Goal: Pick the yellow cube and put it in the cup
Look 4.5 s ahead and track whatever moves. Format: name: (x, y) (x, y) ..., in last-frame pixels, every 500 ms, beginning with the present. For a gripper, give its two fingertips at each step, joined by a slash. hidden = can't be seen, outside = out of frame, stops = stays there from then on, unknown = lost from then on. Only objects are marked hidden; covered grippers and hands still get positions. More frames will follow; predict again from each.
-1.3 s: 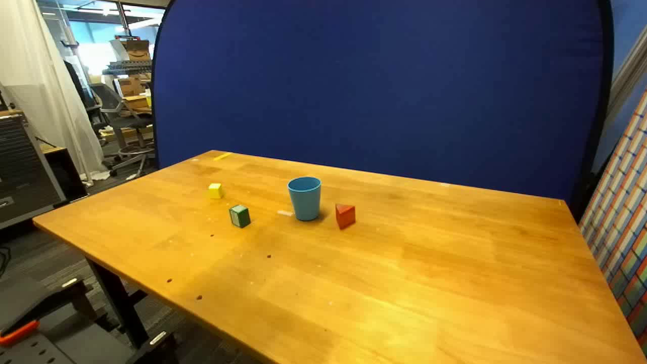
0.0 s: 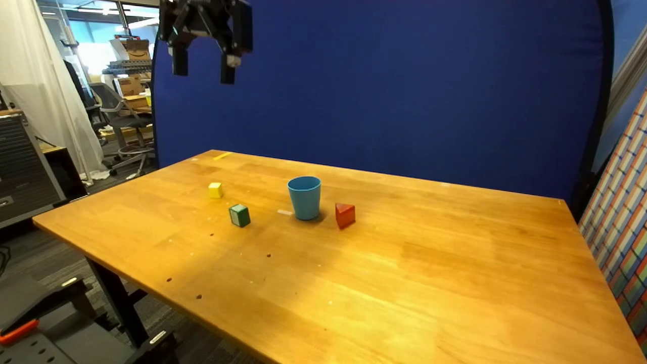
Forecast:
yellow cube: (215, 190) (215, 190) (215, 190) (215, 190) (227, 183) (248, 168) (281, 149) (307, 148) (306, 168) hidden
gripper: (227, 85)/(183, 78) (214, 146)/(175, 137) (224, 175)/(190, 171) (234, 185)/(202, 184) (234, 192)/(207, 192) (243, 183)/(231, 183) (293, 145)/(282, 144) (320, 150)/(310, 147) (312, 174)/(305, 169) (308, 187)/(301, 179)

